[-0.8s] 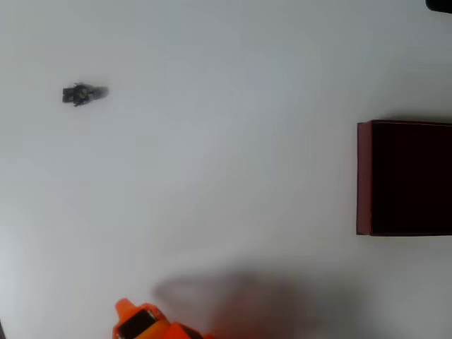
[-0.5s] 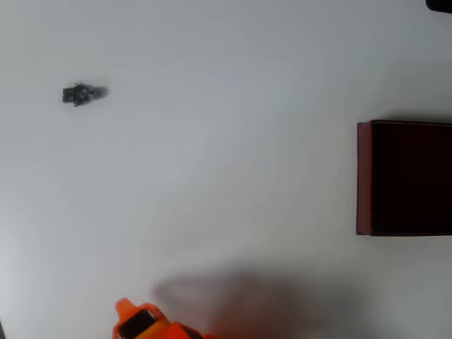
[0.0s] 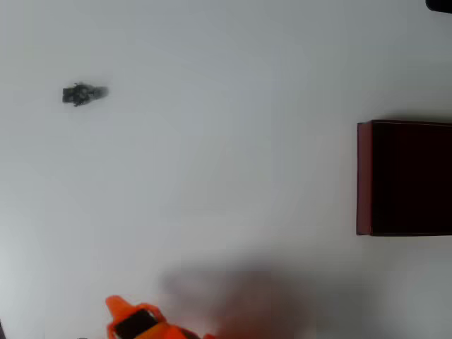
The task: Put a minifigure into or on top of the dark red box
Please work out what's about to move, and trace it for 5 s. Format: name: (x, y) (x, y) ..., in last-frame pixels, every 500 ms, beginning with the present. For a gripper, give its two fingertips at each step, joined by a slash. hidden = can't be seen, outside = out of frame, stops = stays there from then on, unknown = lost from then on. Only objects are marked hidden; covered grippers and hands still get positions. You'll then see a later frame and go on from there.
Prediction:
orange robot gripper: (110, 298)/(116, 305) (44, 198)/(49, 210) (25, 102)/(44, 127) (56, 87)/(69, 116) (75, 71)/(86, 109) (74, 66)/(85, 108) (76, 65)/(86, 107) (85, 72)/(88, 105) (87, 82)/(88, 104) (86, 89)/(88, 105) (230, 117)/(225, 133)

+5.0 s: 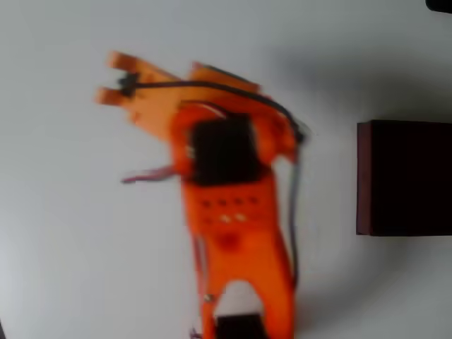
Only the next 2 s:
orange robot gripper: (230, 117)/(225, 133) (427, 183)/(417, 194) (425, 174)/(401, 195) (267, 217)/(262, 233) (163, 267)/(168, 278)

